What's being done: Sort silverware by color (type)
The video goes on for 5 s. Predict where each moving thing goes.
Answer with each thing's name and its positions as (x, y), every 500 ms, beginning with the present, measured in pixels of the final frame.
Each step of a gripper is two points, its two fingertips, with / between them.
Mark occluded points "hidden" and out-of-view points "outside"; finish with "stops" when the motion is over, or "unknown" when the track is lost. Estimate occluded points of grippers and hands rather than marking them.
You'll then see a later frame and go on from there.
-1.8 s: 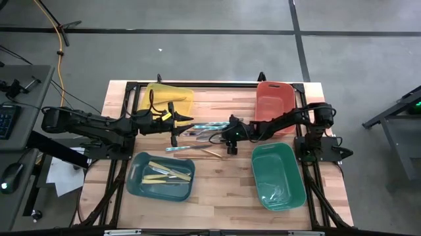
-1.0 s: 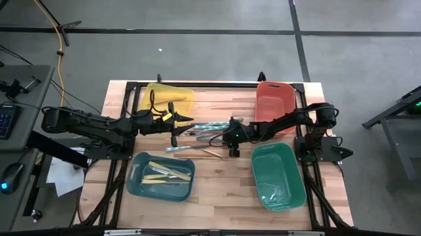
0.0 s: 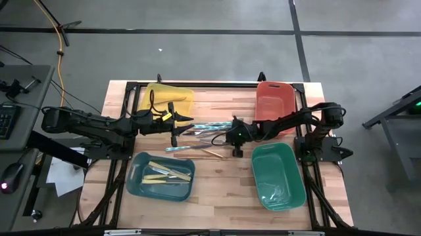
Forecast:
robot's right gripper: (226, 141)/(226, 141) (219, 140)/(220, 136) (224, 146)/(225, 138) (227, 145)/(227, 142) (227, 144)/(227, 143) (228, 141)/(228, 141) (222, 138)/(222, 138) (239, 136)/(237, 129) (239, 136)/(238, 131) (241, 141)/(240, 137) (238, 143)/(238, 138)

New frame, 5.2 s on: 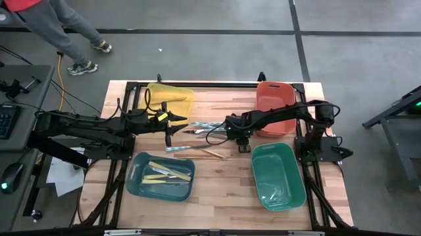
robot's left gripper: (187, 119)/(188, 125) (187, 119)/(188, 124) (186, 118)/(187, 123) (184, 118)/(185, 123) (184, 118)/(185, 123) (184, 118)/(185, 123) (188, 122)/(188, 127) (204, 133)/(204, 138) (196, 127)/(197, 132) (189, 124)/(190, 129) (189, 124)/(190, 129)
robot's right gripper: (240, 144)/(239, 140) (241, 142)/(241, 141) (240, 139)/(240, 139) (239, 142)/(239, 142) (239, 142)/(239, 142) (237, 140)/(237, 140) (236, 142)/(236, 142) (236, 141)/(236, 141) (224, 143)/(224, 139) (223, 145)/(223, 137) (224, 145)/(224, 141)

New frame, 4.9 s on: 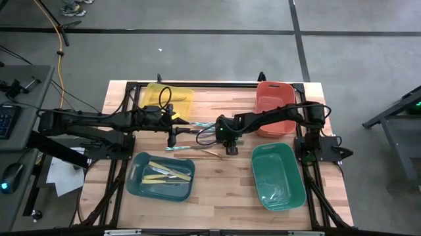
robot's left gripper: (189, 124)/(190, 129) (189, 124)/(190, 129) (188, 124)/(188, 129) (180, 121)/(180, 126) stops
robot's right gripper: (224, 145)/(223, 140) (225, 143)/(225, 143) (227, 141)/(227, 141) (226, 139)/(226, 139) (224, 137)/(224, 132) (227, 139)/(227, 134) (231, 142)/(231, 137) (232, 151)/(232, 147) (233, 156)/(234, 152) (235, 158)/(237, 154) (237, 156)/(237, 155)

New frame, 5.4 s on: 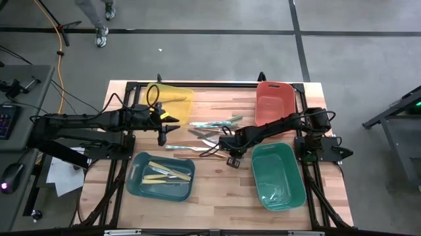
green-handled knife: (222, 146) (228, 147) stops
robot's left gripper: (179, 121)/(180, 126) (179, 120)/(180, 125) (179, 120)/(180, 125) (179, 120)/(180, 125) (179, 121)/(180, 125) (179, 119)/(180, 124) (174, 115)/(176, 120) (174, 114)/(176, 119) (189, 125)/(189, 127) (194, 127)/(194, 127) (189, 124)/(189, 124)
robot's right gripper: (237, 156)/(237, 155) (239, 154)/(239, 154) (234, 153)/(234, 152) (232, 155)/(232, 148) (234, 153)/(235, 151) (235, 152)/(235, 152) (236, 151)/(236, 150) (239, 149)/(239, 149) (240, 144)/(240, 144) (226, 149)/(226, 149) (211, 147)/(211, 147)

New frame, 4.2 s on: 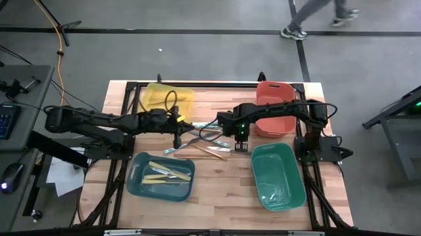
green-handled knife: (229, 151) (229, 150) (229, 149) (229, 151) (228, 153) (228, 153) (228, 153) (223, 149) (220, 146) stops
robot's left gripper: (195, 128)/(195, 128) (192, 125)/(192, 125) (188, 124)/(188, 124) (188, 124)/(188, 124) (189, 126)/(189, 126) (189, 127)/(189, 127) (191, 128)/(191, 128) (191, 128)/(191, 128) (198, 130)/(198, 130) (207, 135)/(207, 135) (212, 142)/(212, 142)
robot's right gripper: (240, 142)/(240, 142) (219, 148)/(219, 148) (212, 144)/(212, 144) (214, 137)/(214, 137) (223, 150)/(223, 150) (226, 153)/(226, 153) (225, 154)/(225, 154) (214, 149)/(214, 149) (222, 143)/(222, 143) (234, 140)/(234, 140) (235, 135)/(235, 135)

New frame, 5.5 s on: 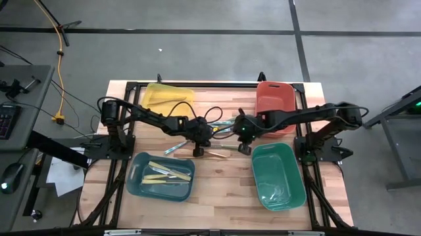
green-handled knife: (220, 146) (220, 146) (220, 146) (220, 145) (220, 144) (220, 144) (220, 144) (220, 144) (219, 136) (217, 124) (216, 110)
robot's left gripper: (210, 144)/(210, 144) (209, 144)/(209, 144) (209, 144)/(209, 144) (209, 144)/(209, 144) (210, 143)/(210, 143) (210, 143)/(210, 143) (210, 143)/(210, 143) (207, 133)/(207, 133) (198, 127)/(198, 127) (185, 126)/(185, 126) (180, 121)/(180, 121)
robot's right gripper: (238, 140)/(238, 140) (238, 144)/(238, 144) (237, 150)/(238, 141) (240, 147)/(240, 143) (241, 144)/(241, 144) (241, 146)/(241, 144) (241, 146)/(241, 144) (241, 145)/(241, 144) (239, 141)/(239, 141) (228, 130)/(228, 129) (223, 125)/(223, 125)

